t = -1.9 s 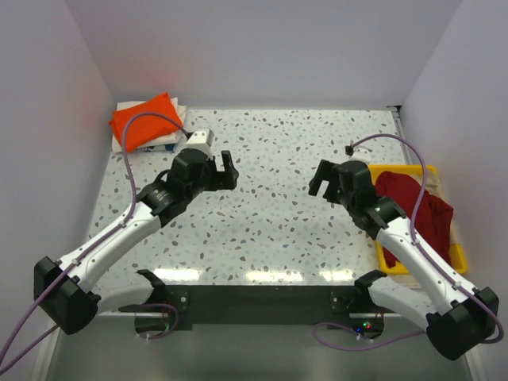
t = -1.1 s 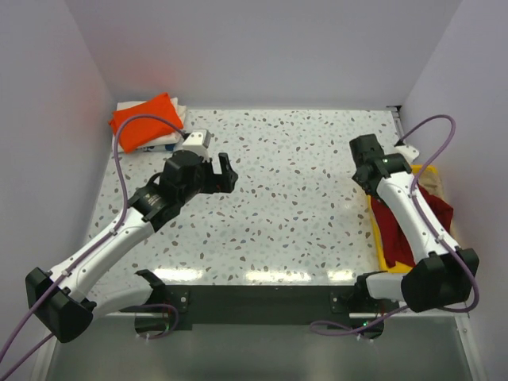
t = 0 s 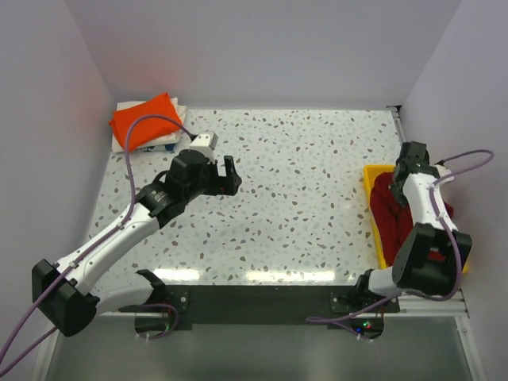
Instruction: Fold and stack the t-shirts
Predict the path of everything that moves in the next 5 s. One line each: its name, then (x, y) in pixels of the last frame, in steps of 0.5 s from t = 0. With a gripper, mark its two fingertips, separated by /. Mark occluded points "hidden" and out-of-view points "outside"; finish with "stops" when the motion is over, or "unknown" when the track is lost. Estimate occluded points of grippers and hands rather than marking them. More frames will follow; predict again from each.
dark red t-shirt: (407, 217) (402, 200) (317, 127) (274, 192) (270, 200) (270, 200) (250, 195) (247, 182) (251, 168) (238, 163) (237, 177)
robot's left gripper: (214, 177)/(240, 180) (213, 177)/(240, 179) (209, 174)/(236, 174) (202, 182)/(228, 179) (229, 227)/(248, 229) (232, 218)/(244, 218) (203, 201)/(203, 201) (187, 154)/(187, 154) (157, 127)/(157, 127) (167, 91)/(167, 90) (163, 175)/(179, 162)
robot's right gripper: (401, 200)/(401, 200) (397, 138)/(397, 138) (330, 68)/(330, 68) (292, 134)/(308, 138) (304, 196)/(323, 200) (295, 188)/(312, 192) (295, 189)/(297, 190) (320, 155)/(320, 155) (344, 136)/(344, 136) (331, 107)/(347, 112) (309, 181)/(325, 187)

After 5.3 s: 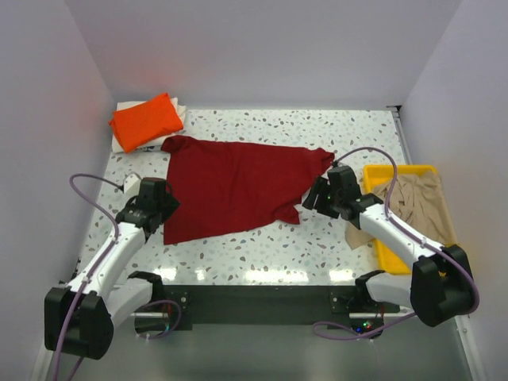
dark red t-shirt: (237, 185) (237, 185) (239, 181) (243, 175) (242, 174) (238, 172) (243, 177) (248, 182) (248, 182) (249, 182) (251, 185)
robot's left gripper: (159, 217)/(173, 203) (163, 242)/(174, 229) (168, 221)/(168, 221) (155, 177)/(155, 177) (155, 174)/(155, 174) (155, 167)/(155, 167) (154, 166)/(154, 166) (156, 166)/(156, 166) (158, 172)/(158, 172) (159, 173)/(159, 173) (168, 173)/(168, 173)
robot's right gripper: (303, 204)/(318, 209) (300, 202)/(313, 206) (300, 202)/(314, 207) (295, 208)/(307, 211) (279, 217)/(281, 218) (284, 196)/(284, 196) (267, 220)/(282, 219) (302, 215)/(311, 217) (296, 222)/(306, 224) (292, 238)/(296, 239) (307, 237)/(307, 237)

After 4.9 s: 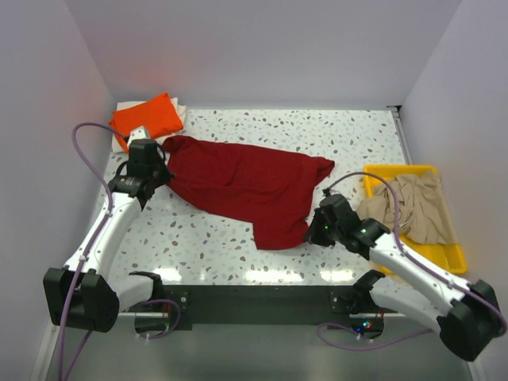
dark red t-shirt: (251, 185) (253, 187) (254, 189) (255, 190) (255, 190) (256, 188) (261, 165) (260, 159) (249, 142) (253, 95) (263, 125)
robot's left gripper: (167, 173)/(167, 173) (167, 171)/(167, 171) (169, 173)/(169, 173) (169, 173)/(169, 173) (169, 173)/(169, 173) (166, 172)/(166, 172) (146, 132)/(146, 132) (108, 88)/(108, 88) (145, 58)/(145, 58) (120, 11)/(120, 11) (162, 139)/(162, 139)
robot's right gripper: (304, 238)/(304, 238) (306, 243)/(320, 246) (312, 218)/(321, 221) (315, 206)/(324, 209) (316, 209)/(324, 211) (319, 198)/(319, 198) (347, 133)/(347, 133) (394, 89)/(394, 89) (344, 52)/(344, 52) (364, 18)/(364, 18) (336, 162)/(336, 162)

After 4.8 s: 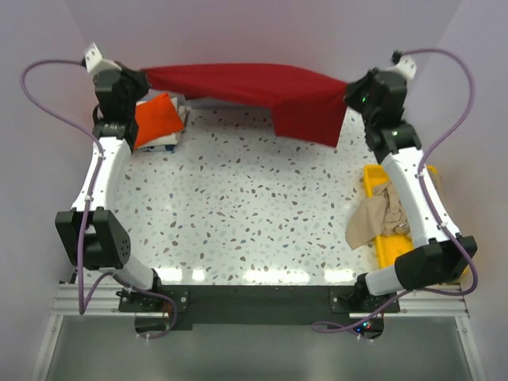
dark red t-shirt: (262, 94) (264, 163) (263, 169) (262, 175) (262, 176) (262, 176) (260, 178) (259, 178) (259, 170) (259, 162) (259, 159)
robot's left gripper: (142, 73)/(142, 73) (168, 180)/(168, 180) (164, 210)/(164, 210) (165, 211)/(165, 211) (166, 210)/(166, 210) (167, 212)/(167, 212) (161, 214)/(161, 214) (157, 214)/(157, 214) (163, 190)/(163, 190) (166, 181)/(166, 181) (167, 172)/(167, 172)
robot's right gripper: (349, 86)/(349, 86) (332, 195)/(332, 195) (335, 219)/(335, 219) (331, 222)/(346, 229) (327, 245)/(340, 252) (328, 257)/(328, 257) (331, 236)/(331, 236) (330, 231)/(330, 231) (317, 190)/(317, 190) (321, 167)/(321, 167) (321, 153)/(321, 153)

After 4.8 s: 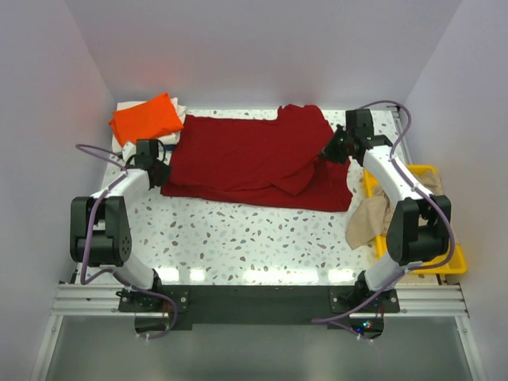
robot's left gripper: (167, 175)/(167, 175) (169, 172)/(169, 171) (172, 169)/(172, 169) (172, 169)/(173, 168) (172, 168)/(172, 167) (174, 161)/(175, 161) (175, 164)/(178, 160) (168, 164)/(179, 150) (170, 193)/(179, 181) (169, 188)/(174, 180) (170, 184)/(170, 184)
robot's right gripper: (320, 155)/(320, 155) (323, 147)/(323, 147) (323, 150)/(323, 150) (331, 157)/(331, 157) (337, 159)/(337, 159) (338, 159)/(338, 159) (335, 157)/(336, 157) (325, 141)/(334, 151) (316, 174)/(325, 182) (325, 190)/(335, 198) (329, 198)/(340, 206)

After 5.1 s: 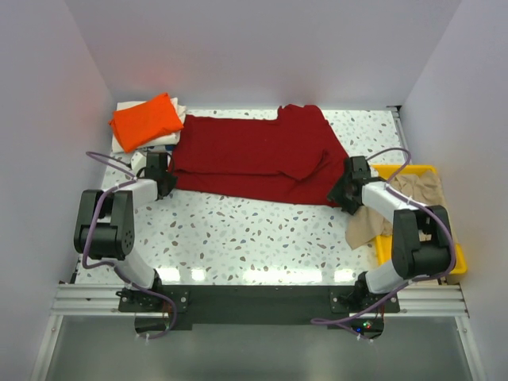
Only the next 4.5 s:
dark red t-shirt: (260, 157) (259, 159) (258, 172) (257, 187) (257, 194) stops
robot's left gripper: (170, 184)/(170, 184) (166, 182)/(166, 182) (156, 201)/(156, 201) (147, 228)/(154, 216) (153, 227)/(164, 212) (160, 218)/(171, 203) (154, 222)/(166, 206) (152, 221)/(164, 204) (162, 218)/(173, 202) (166, 210)/(177, 194)
robot's right gripper: (330, 200)/(342, 209) (337, 200)/(337, 200) (347, 201)/(347, 201) (346, 213)/(354, 219) (326, 204)/(341, 213) (314, 201)/(328, 209) (312, 206)/(327, 213) stops

